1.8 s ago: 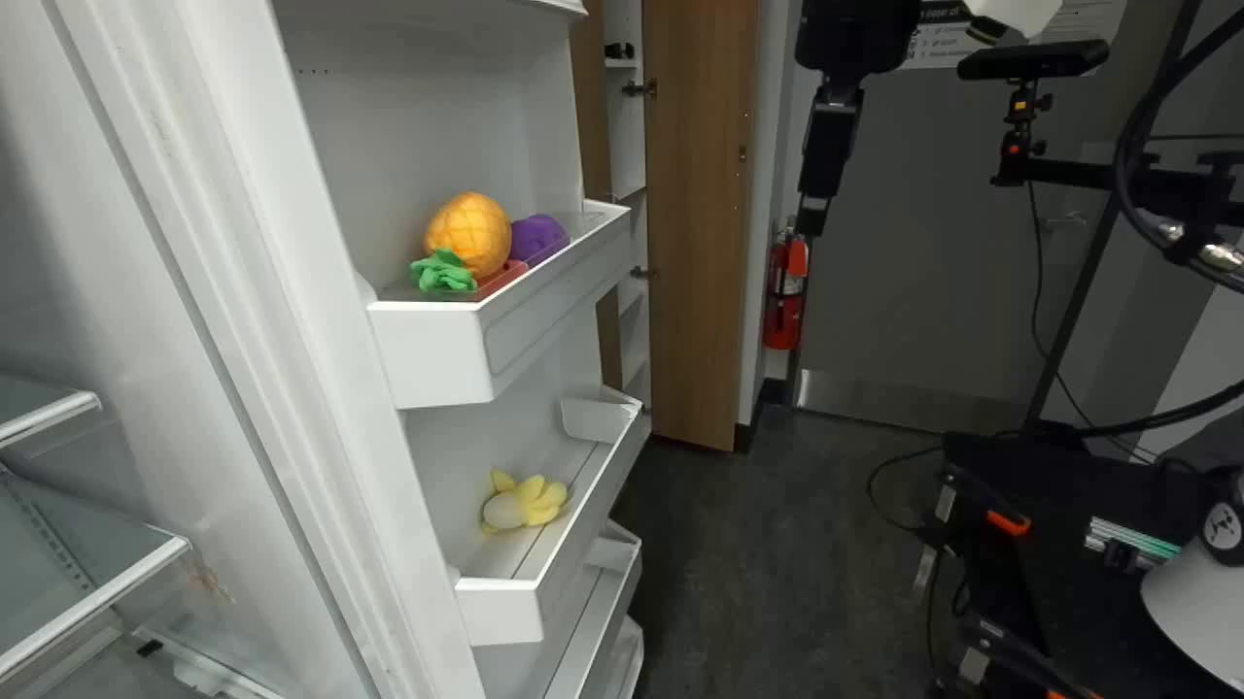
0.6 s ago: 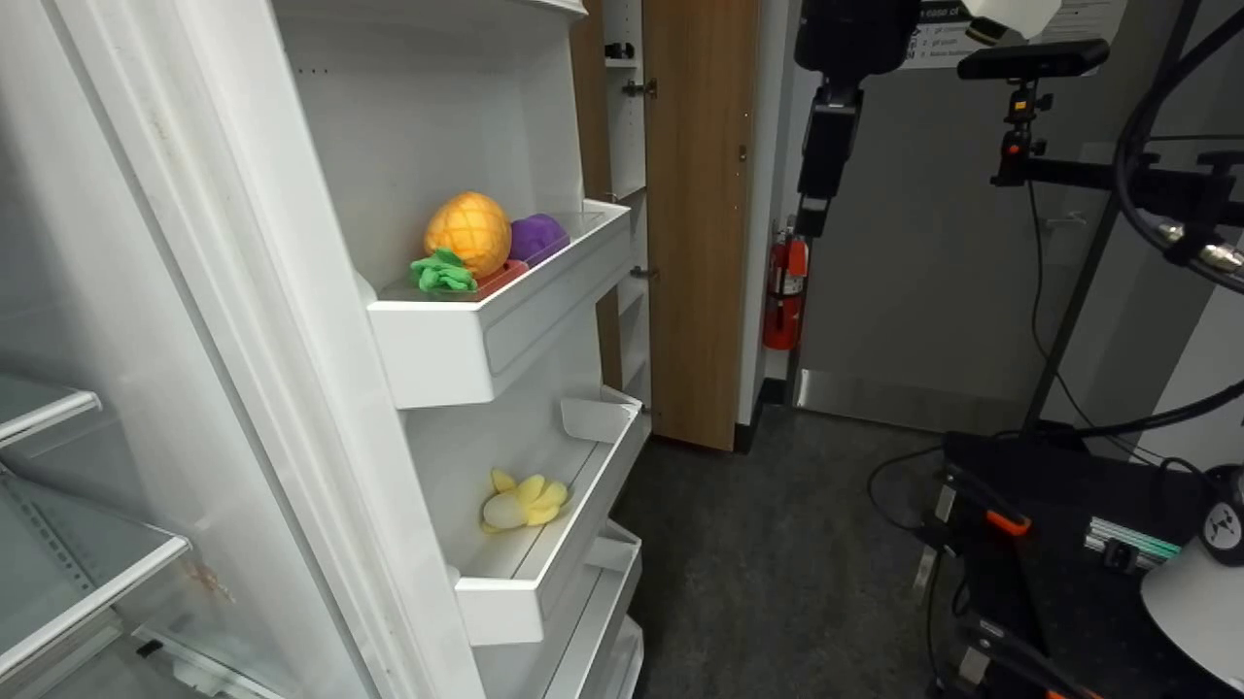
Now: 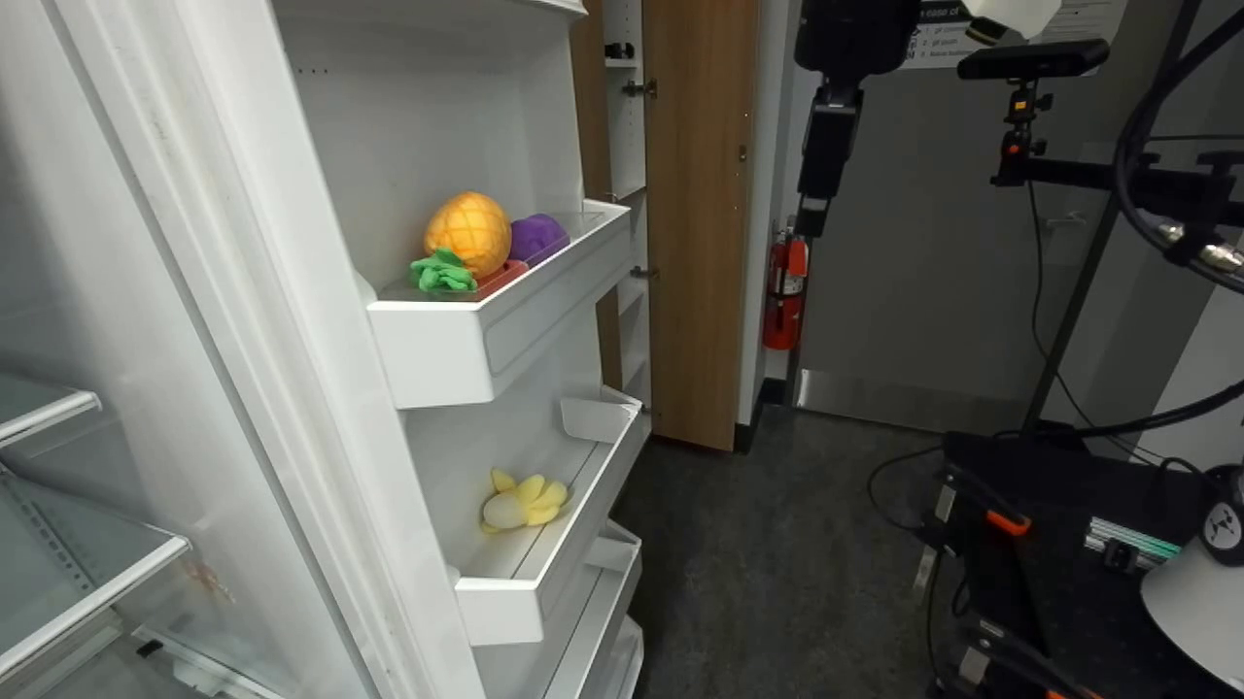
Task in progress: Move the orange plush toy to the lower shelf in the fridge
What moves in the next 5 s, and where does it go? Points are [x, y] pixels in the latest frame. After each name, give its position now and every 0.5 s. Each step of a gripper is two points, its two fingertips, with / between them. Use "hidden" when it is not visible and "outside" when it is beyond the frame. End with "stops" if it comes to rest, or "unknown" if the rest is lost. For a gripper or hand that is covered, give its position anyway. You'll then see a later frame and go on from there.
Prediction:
gripper: [818, 184]/[807, 229] [775, 182]/[755, 226] [659, 177]/[621, 218] [617, 185]/[575, 225] [617, 180]/[570, 215] [597, 181]/[543, 212] [562, 189]/[505, 225] [534, 191]/[472, 227] [514, 207]/[448, 237] [490, 218]/[460, 231] [486, 223]/[477, 226]

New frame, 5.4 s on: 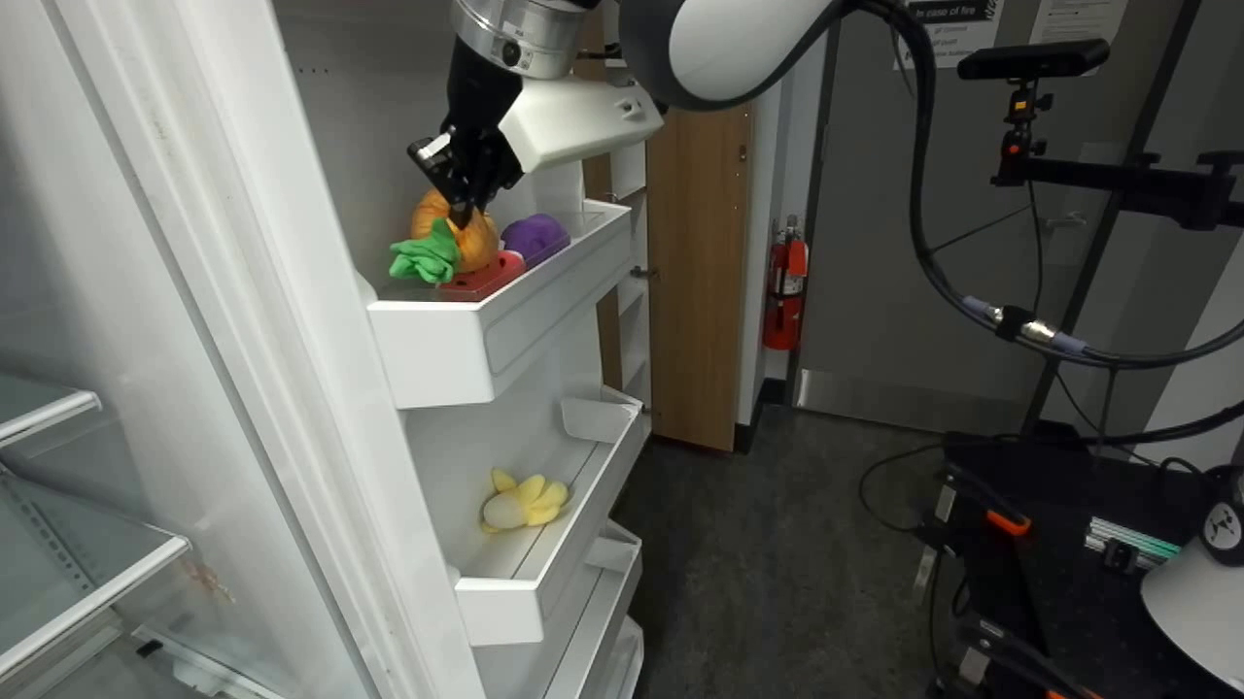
orange plush pineapple: [447, 235] [422, 217] [463, 259] [516, 310] [550, 348] [579, 382] [591, 384] [598, 383] [603, 395] [621, 427] [633, 458]
gripper: [467, 216]/[459, 218] [446, 195]/[437, 198] [477, 236]/[470, 240] [533, 278]/[528, 284] [566, 324]/[564, 331] [584, 351]/[582, 358] [594, 353]/[592, 360] [599, 346]/[597, 354] [600, 352]/[599, 360] [622, 395]/[621, 404] [635, 421]/[635, 431]

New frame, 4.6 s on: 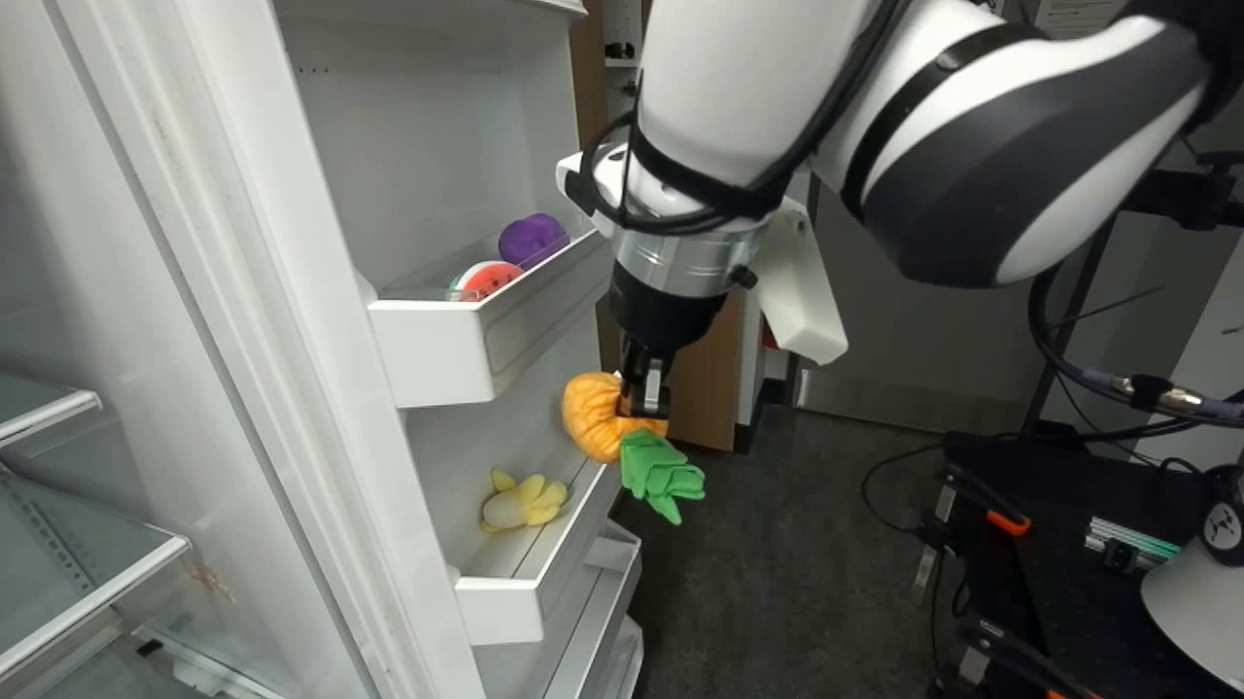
orange plush pineapple: [626, 435] [635, 464] [631, 463] [630, 461] [618, 467] [583, 503] [540, 549] [533, 545] [561, 511] stops
gripper: [626, 400]/[626, 409] [635, 429]/[636, 439] [632, 436]/[632, 445] [629, 428]/[629, 437] [627, 431]/[627, 440] [564, 477]/[563, 486] [536, 522]/[535, 532] [534, 508]/[534, 517] [563, 476]/[563, 485] stops

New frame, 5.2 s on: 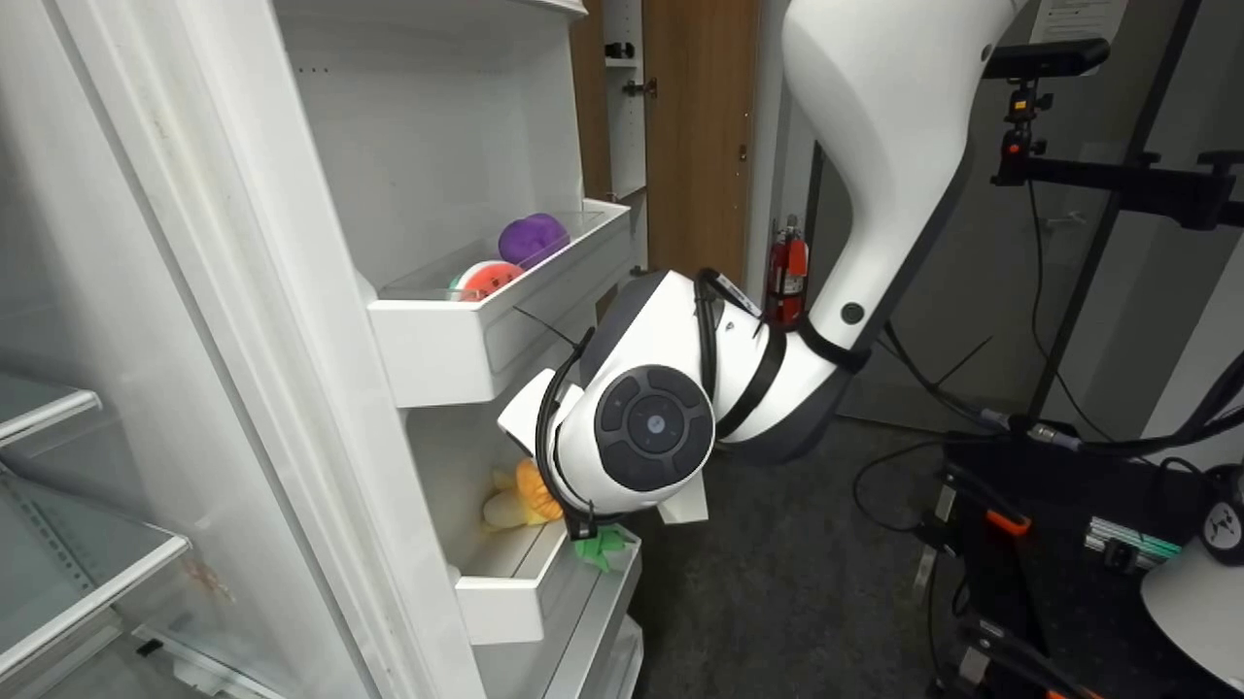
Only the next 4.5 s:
orange plush pineapple: [566, 507] [555, 503] [542, 520] [530, 539] hidden hidden [531, 542] stops
gripper: [563, 476]/[564, 485] [553, 474]/[553, 482] [542, 475]/[543, 490] [527, 471]/[526, 532] [517, 532]/[510, 629] [489, 586]/outside [470, 555]/[442, 678] [502, 497]/[470, 609] [554, 441]/[518, 534] [641, 407]/[607, 492]

